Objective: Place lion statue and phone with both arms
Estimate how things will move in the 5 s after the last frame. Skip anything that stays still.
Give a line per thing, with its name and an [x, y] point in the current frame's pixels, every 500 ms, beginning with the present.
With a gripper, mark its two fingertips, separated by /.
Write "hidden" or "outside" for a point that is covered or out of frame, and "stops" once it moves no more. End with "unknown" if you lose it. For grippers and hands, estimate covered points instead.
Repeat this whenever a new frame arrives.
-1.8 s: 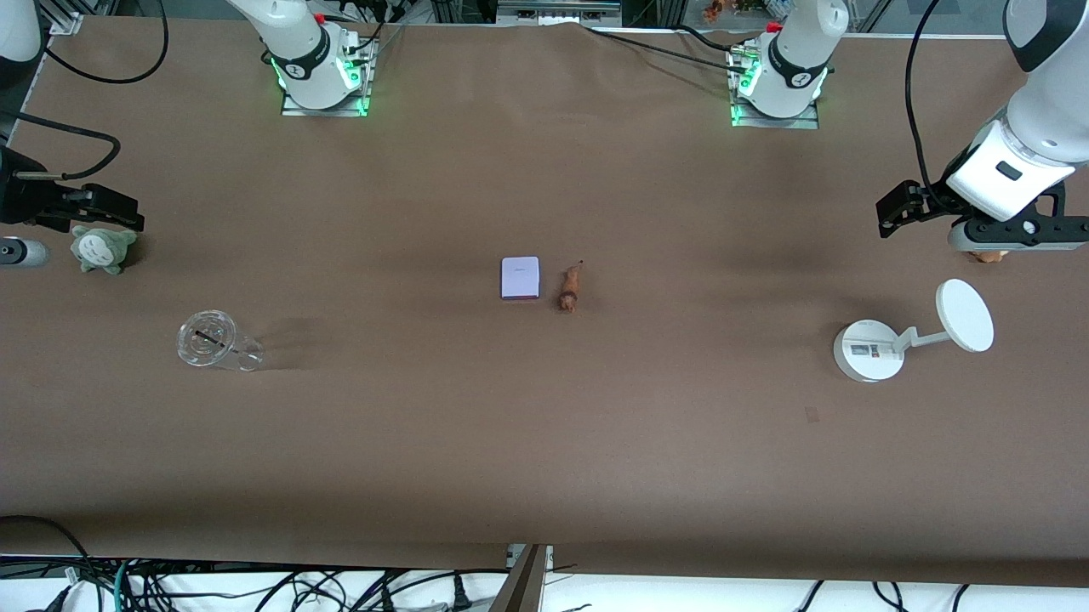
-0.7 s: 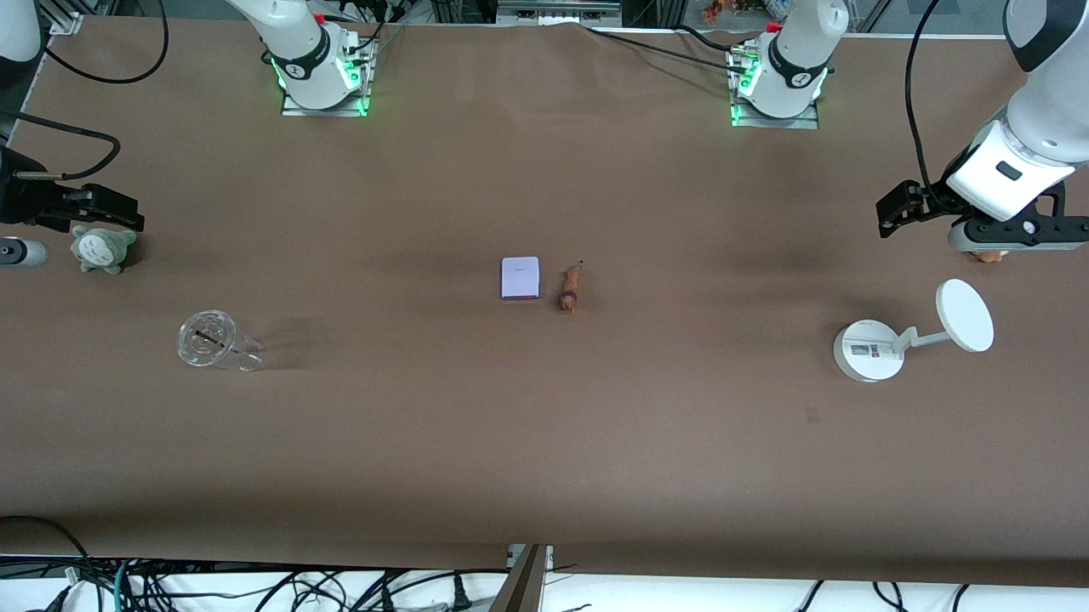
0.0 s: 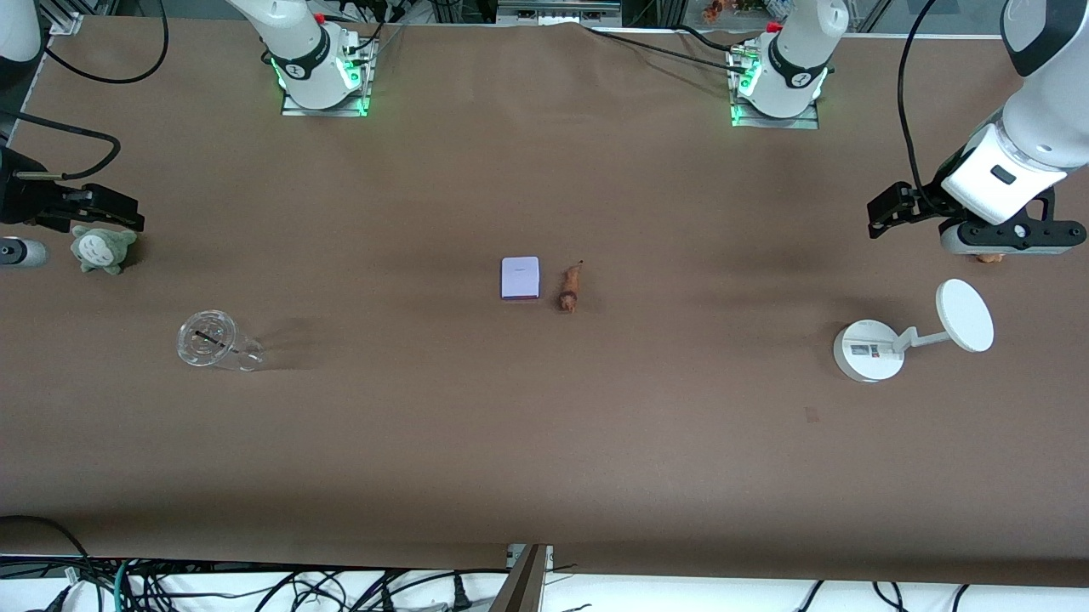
robot's left gripper: [873, 231]/[938, 232] [795, 233]/[853, 242] [673, 266]/[725, 284] [594, 287]/[640, 304] [557, 283]/[600, 298] [537, 277]/[579, 289] [551, 287]/[572, 293] [569, 279]/[586, 284] [640, 288]/[659, 294] [746, 310]/[766, 318] [801, 333]/[819, 339]
robot's right gripper: [72, 226]/[139, 225] [72, 226]/[140, 225] [78, 229]/[144, 228] [103, 243]/[166, 242] [130, 254]/[191, 250] [148, 267]/[209, 261] [176, 286]/[236, 278] [210, 302]/[269, 293] [297, 314]/[352, 309] [401, 313]/[450, 311] [483, 295]/[528, 299]

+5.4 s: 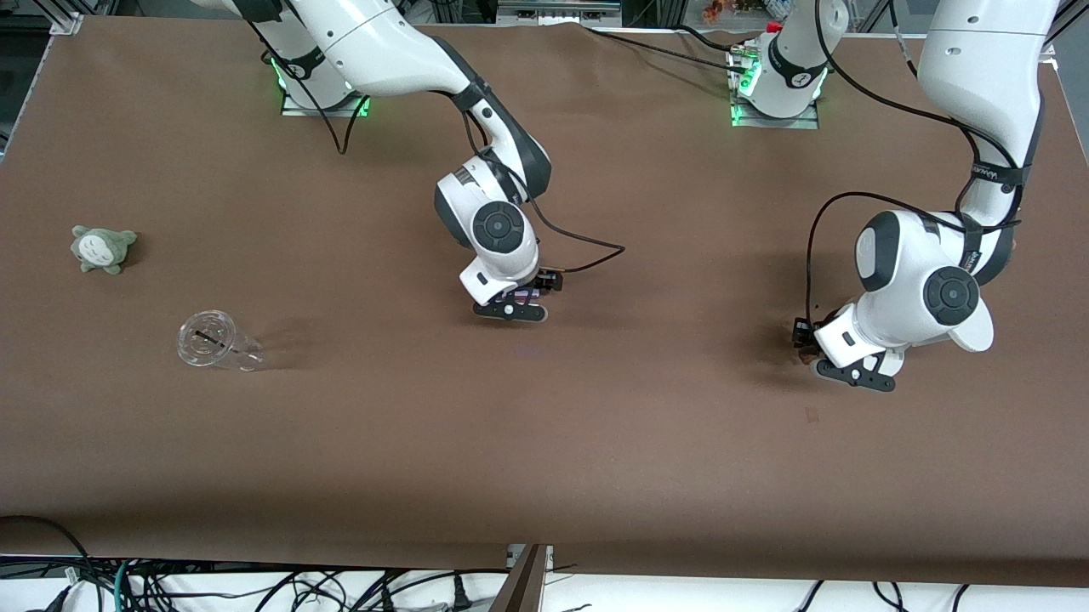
lavender folded phone: [521, 277] [521, 277] [521, 277] [521, 278] [513, 286] [500, 299] [463, 322] [389, 353] [348, 359] [318, 362] [320, 359]
robot's left gripper: [797, 342]/[814, 347] [799, 339]/[815, 343] [793, 337]/[825, 345] [798, 330]/[843, 343] [787, 326]/[833, 341] [826, 315]/[878, 331] [909, 267]/[975, 284] [919, 256]/[988, 272] [929, 237]/[1001, 248] [916, 213]/[987, 224] [911, 215]/[982, 227]
robot's right gripper: [502, 285]/[545, 289] [500, 282]/[543, 284] [497, 280]/[539, 282] [497, 278]/[540, 280] [501, 279]/[538, 280] [499, 283]/[536, 284] [442, 324]/[481, 325] [365, 355]/[405, 356] [317, 362]/[358, 364] [295, 362]/[335, 366] [296, 358]/[335, 362]

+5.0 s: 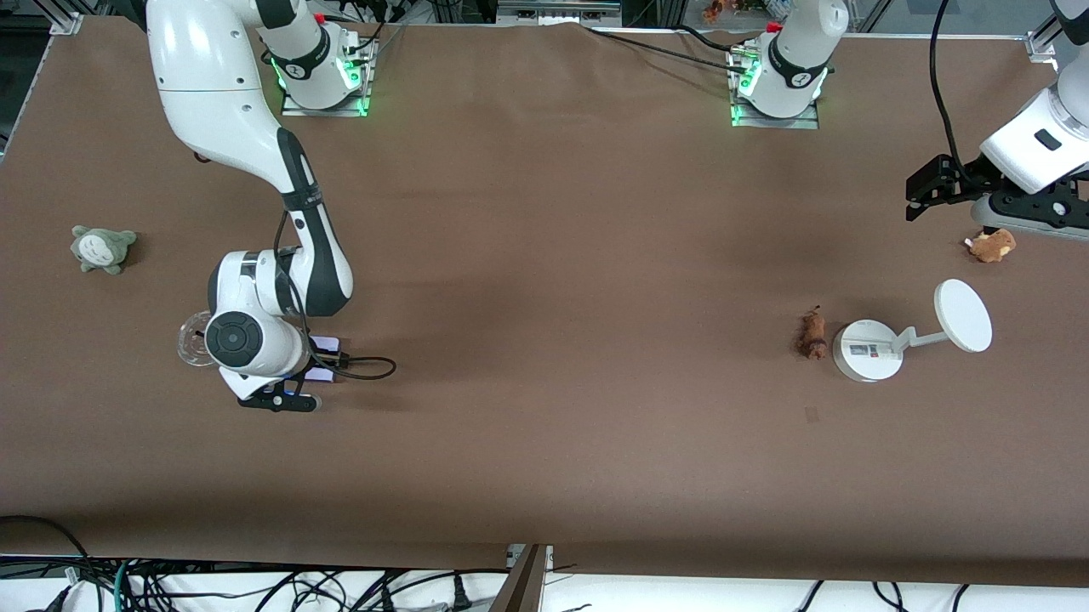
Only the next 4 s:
robot's right gripper: [296, 358]/[335, 362] [297, 357]/[342, 361] [296, 369]/[343, 372] [228, 368]/[284, 365] [163, 325]/[221, 324] [94, 240]/[158, 239] [93, 216]/[159, 213] [77, 214]/[145, 212] [75, 211]/[143, 213]

